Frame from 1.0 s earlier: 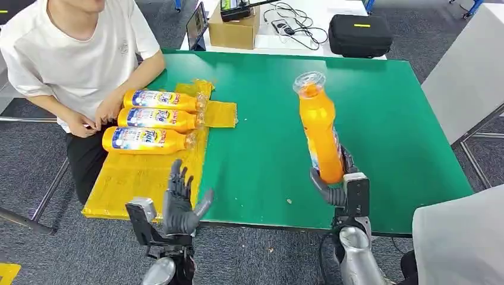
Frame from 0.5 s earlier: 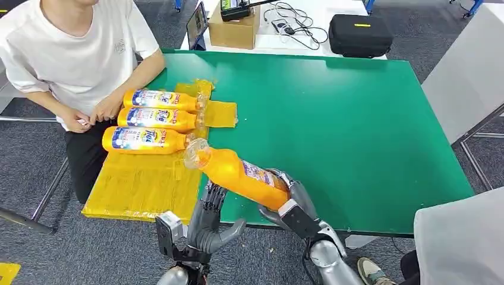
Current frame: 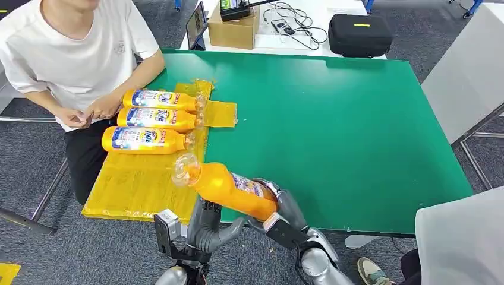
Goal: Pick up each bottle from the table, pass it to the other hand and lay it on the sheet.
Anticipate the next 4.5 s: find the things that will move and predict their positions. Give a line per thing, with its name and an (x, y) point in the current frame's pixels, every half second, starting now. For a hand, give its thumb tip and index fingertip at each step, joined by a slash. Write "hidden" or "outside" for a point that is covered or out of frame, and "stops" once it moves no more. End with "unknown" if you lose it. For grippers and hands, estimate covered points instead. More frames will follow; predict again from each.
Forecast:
orange detergent bottle: (228, 189) (212, 205) (209, 202) (210, 197) (208, 190) (208, 183) (193, 174) (169, 162) stops
left robot hand: (245, 219)/(209, 181) (237, 215)/(209, 168) (234, 213)/(209, 167) (231, 209)/(208, 179) (230, 205)/(199, 180) (230, 200)/(191, 175) (208, 188)/(185, 159) (178, 170)/(175, 144) (178, 167)/(178, 142) (178, 164)/(182, 141)
right robot hand: (250, 221)/(255, 180) (235, 235)/(234, 194) (233, 235)/(232, 194) (229, 239)/(226, 188) (230, 233)/(228, 187) (238, 230)/(232, 188) (239, 227)/(235, 183) (239, 224)/(235, 180) (239, 221)/(234, 178) (239, 218)/(233, 176)
seated person's left hand (as seen in image): (84, 117)/(87, 124) (85, 119)/(86, 126) (87, 118)/(92, 126) (89, 119)/(92, 126) (88, 118)/(91, 126) (90, 121)/(92, 129) (94, 124)/(94, 131) (94, 107)/(96, 113) (94, 66)/(98, 70) (94, 26)/(100, 27)
seated person's right hand (as seen in image): (89, 111)/(83, 121) (89, 111)/(83, 122) (92, 112)/(89, 123) (93, 113)/(91, 124) (93, 112)/(90, 124) (92, 112)/(88, 124) (93, 114)/(90, 125) (98, 115)/(97, 126) (106, 115)/(106, 127) (113, 116)/(115, 128)
human hand with red bracelet: outside outside outside outside outside (481, 181)/(469, 192) (422, 137)/(402, 140) (400, 138)/(382, 143) (442, 116)/(426, 120) (484, 94)/(470, 96)

